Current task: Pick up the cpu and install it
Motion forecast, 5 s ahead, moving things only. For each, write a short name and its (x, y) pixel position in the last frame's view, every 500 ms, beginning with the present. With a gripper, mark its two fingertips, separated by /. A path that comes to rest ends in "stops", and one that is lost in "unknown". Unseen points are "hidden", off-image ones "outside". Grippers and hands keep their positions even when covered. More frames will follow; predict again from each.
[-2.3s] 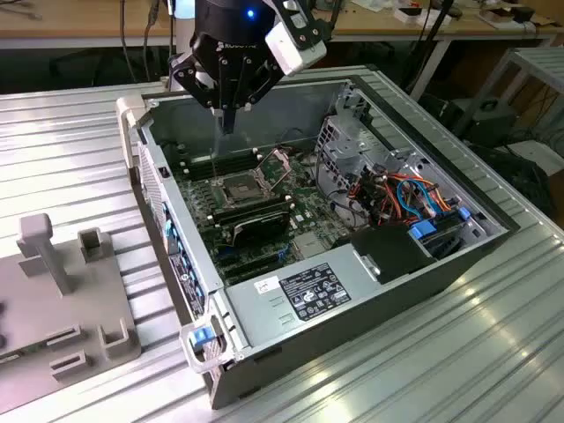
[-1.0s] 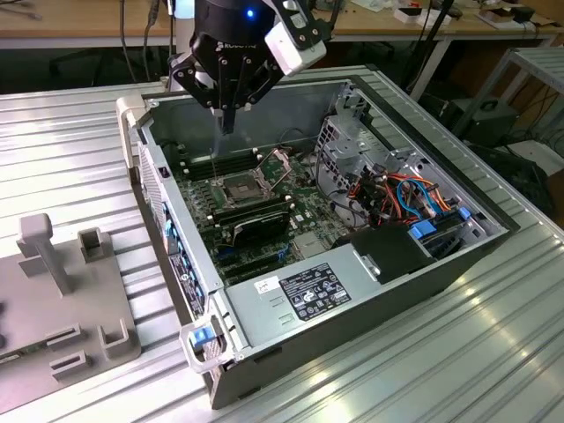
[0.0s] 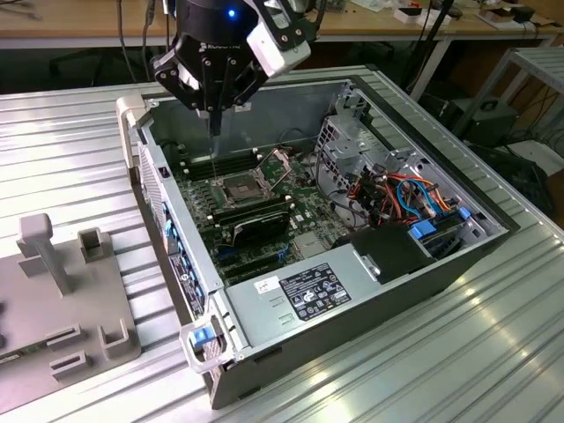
gripper: (214, 132)/(213, 132) (208, 133)/(207, 133) (203, 134)/(202, 134) (197, 135)/(197, 135) (195, 136)/(194, 136) (193, 136)/(193, 136) (193, 136)/(192, 136) (190, 136)/(190, 137) (184, 138)/(183, 138) (174, 139)/(173, 139) (156, 143)/(156, 143)

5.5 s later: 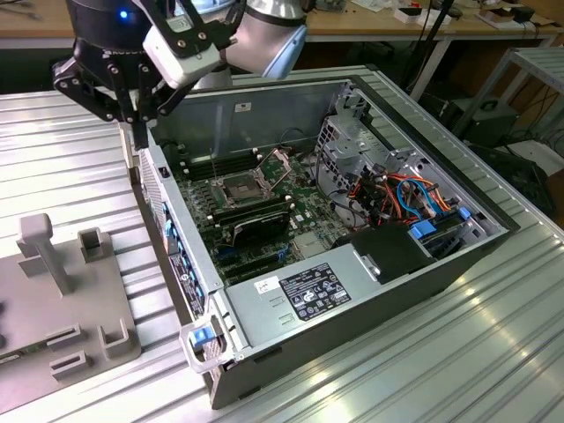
gripper: (141, 146)/(140, 146) (124, 149)/(123, 149) (104, 153)/(104, 153) (85, 157)/(85, 157) (67, 161)/(67, 161) (51, 165)/(50, 165) (34, 169)/(34, 169) (19, 172)/(18, 172) (6, 176)/(6, 176) stops

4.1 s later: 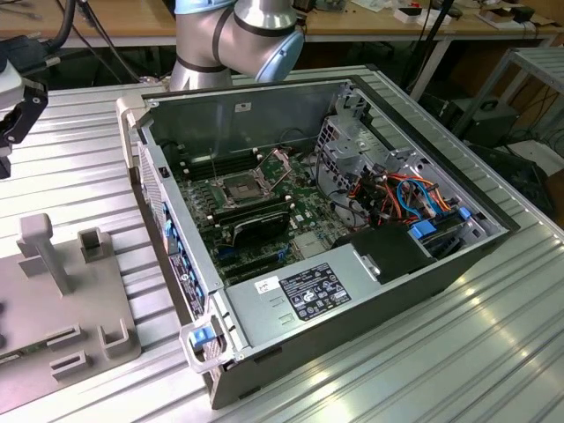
gripper: (6, 176)/(5, 176) (5, 176)/(5, 176) (5, 176)/(5, 176) (4, 177)/(3, 177) outside outside outside outside outside outside outside

